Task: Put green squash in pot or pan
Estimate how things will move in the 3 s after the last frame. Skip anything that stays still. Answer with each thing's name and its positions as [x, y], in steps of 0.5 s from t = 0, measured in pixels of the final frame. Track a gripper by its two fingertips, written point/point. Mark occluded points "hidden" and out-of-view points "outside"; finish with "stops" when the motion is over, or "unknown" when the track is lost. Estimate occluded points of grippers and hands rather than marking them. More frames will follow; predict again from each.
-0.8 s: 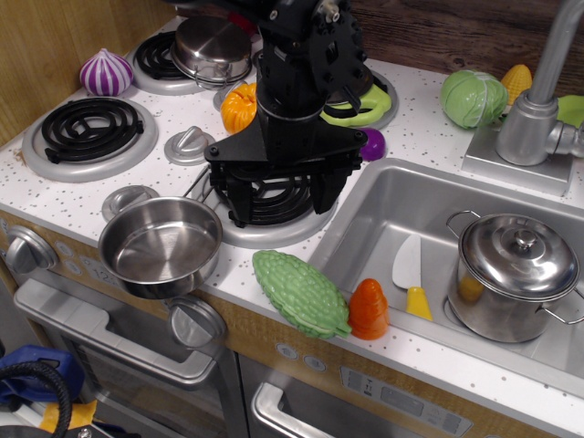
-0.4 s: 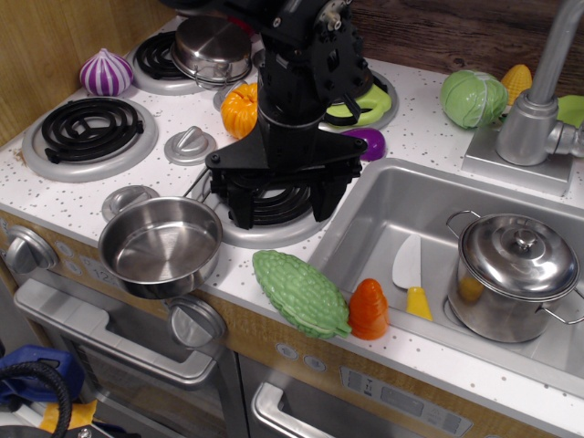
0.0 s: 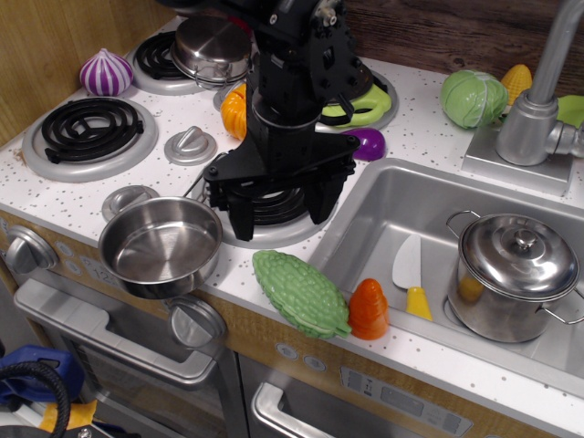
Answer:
bumpy green squash: [300, 294] [303, 294] [306, 295] [299, 294] [287, 293] [248, 264] [191, 217]
black robot gripper: [245, 240]/[319, 223] [258, 268]/[329, 244] [271, 296]/[338, 265] [268, 310]/[333, 277] [253, 314]/[317, 283] [212, 285]/[279, 261] [154, 235]/[227, 219]

